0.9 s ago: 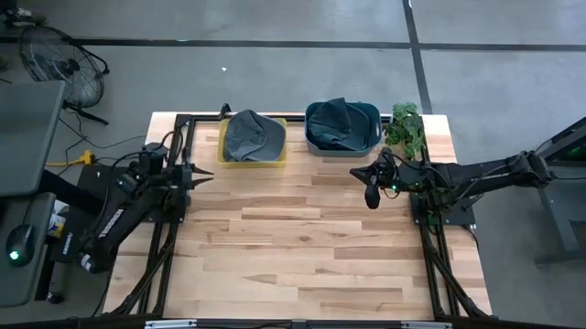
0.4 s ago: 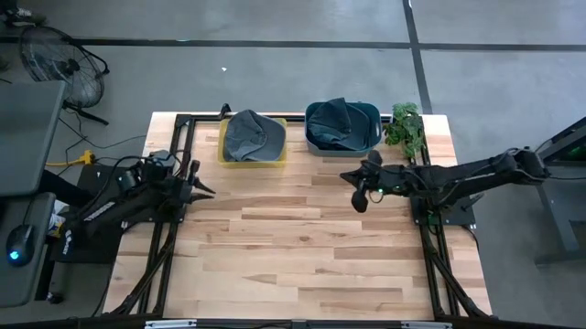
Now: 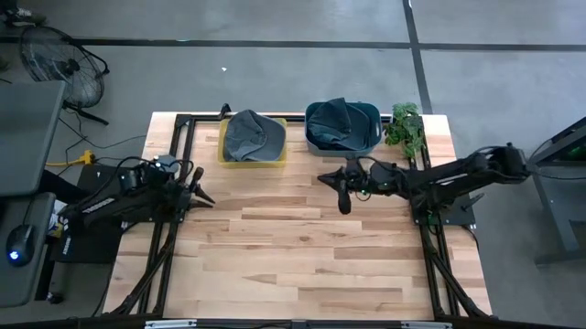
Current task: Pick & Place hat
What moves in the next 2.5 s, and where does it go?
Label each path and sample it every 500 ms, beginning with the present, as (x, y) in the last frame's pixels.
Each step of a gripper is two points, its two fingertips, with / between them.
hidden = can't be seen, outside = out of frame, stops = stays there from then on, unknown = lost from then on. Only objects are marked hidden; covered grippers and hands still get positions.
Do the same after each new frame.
robot's left gripper: (214, 203)/(212, 206) (218, 195)/(217, 198) (217, 183)/(216, 187) (217, 184)/(216, 187) (218, 193)/(217, 196) (218, 195)/(217, 198)
robot's right gripper: (318, 178)/(318, 178) (344, 170)/(344, 170) (358, 183)/(358, 183) (361, 203)/(361, 203) stops

